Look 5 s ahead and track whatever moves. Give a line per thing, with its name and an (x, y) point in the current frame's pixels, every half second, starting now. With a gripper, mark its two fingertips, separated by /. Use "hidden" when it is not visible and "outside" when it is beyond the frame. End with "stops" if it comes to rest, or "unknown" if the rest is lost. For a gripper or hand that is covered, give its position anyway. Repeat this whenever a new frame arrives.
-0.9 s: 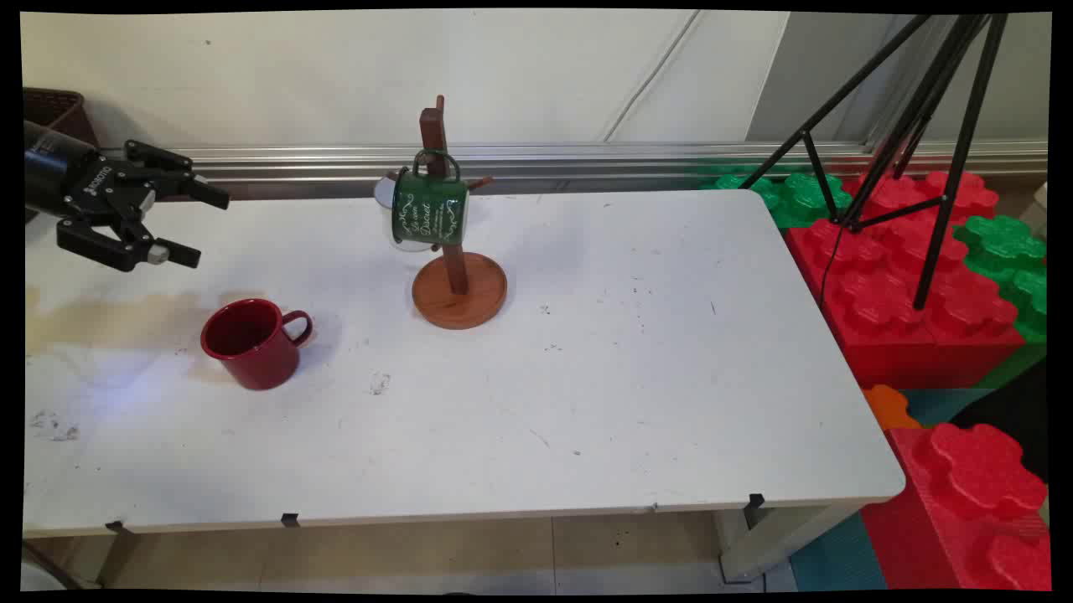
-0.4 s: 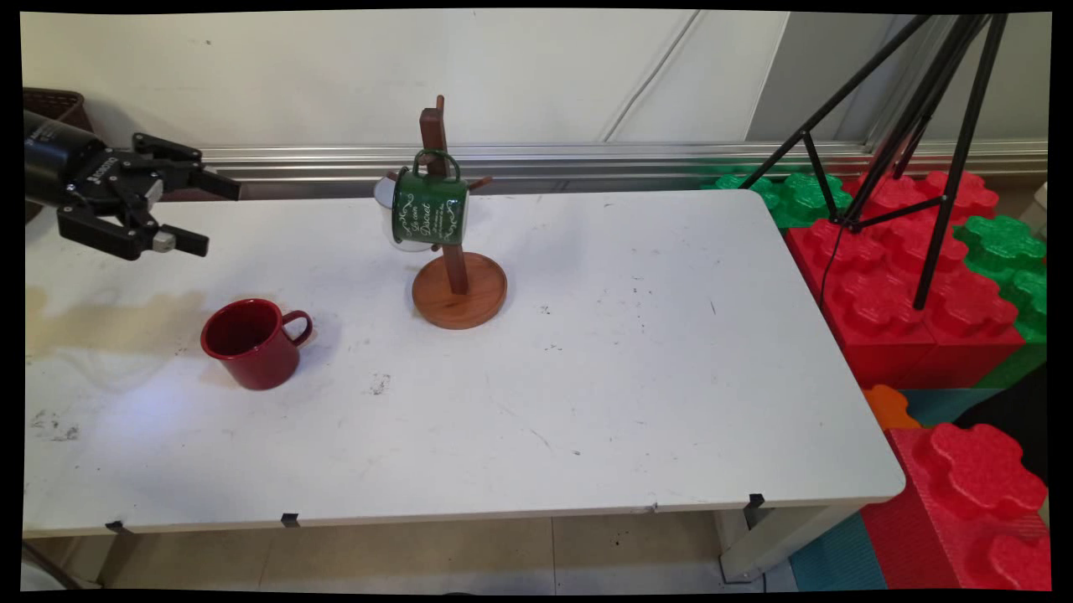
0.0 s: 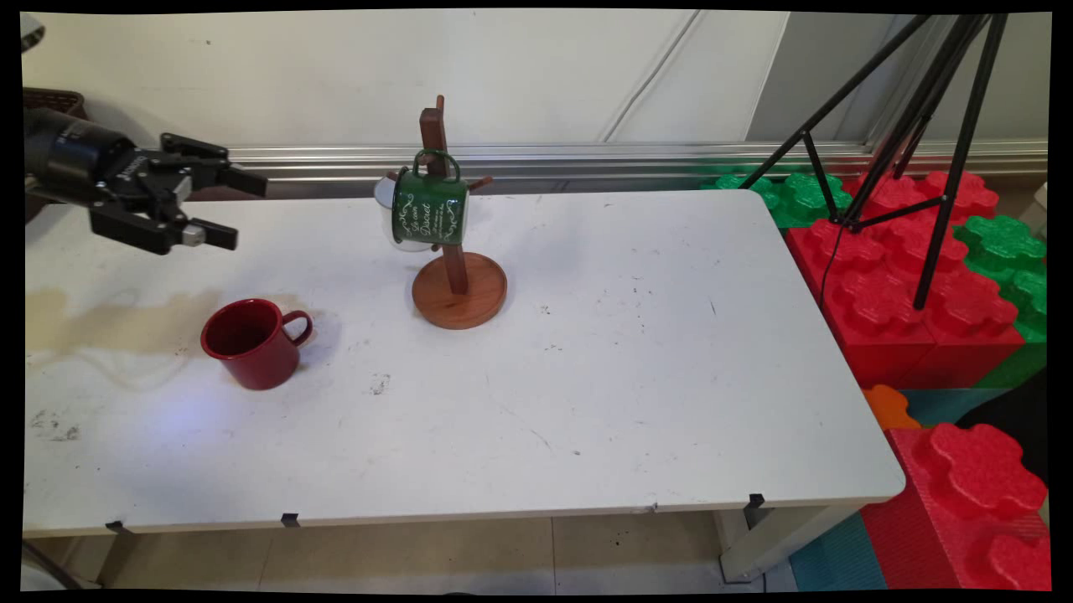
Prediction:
black robot gripper: (265, 188)/(236, 240) (307, 189)/(283, 240) (349, 204)/(330, 251) (371, 212)/(355, 259) (396, 211)/(382, 255) (415, 207)/(403, 248) (430, 204)/(421, 242) (443, 210)/(438, 235) (448, 219)/(444, 228) (445, 218)/(442, 227) (437, 224)/(433, 233)

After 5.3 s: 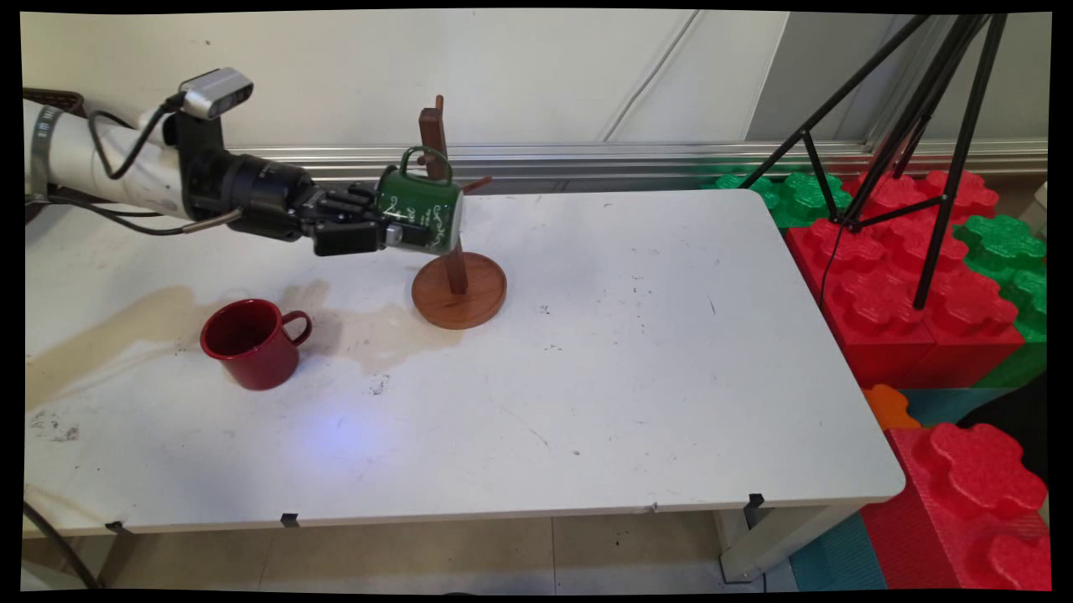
green mug with white lettering: (418, 209) (384, 214) (350, 218) (314, 218) (288, 218) (274, 219) (267, 224) (267, 235) (268, 248) (270, 260) (273, 268)
black robot gripper: (431, 228)/(427, 238) (395, 234)/(390, 244) (359, 240)/(352, 250) (322, 240)/(317, 248) (295, 241)/(290, 250) (279, 244)/(274, 253) (269, 249)/(264, 256) (267, 259)/(262, 266) (267, 271)/(261, 278) (268, 282)/(263, 289) (272, 290)/(267, 296)

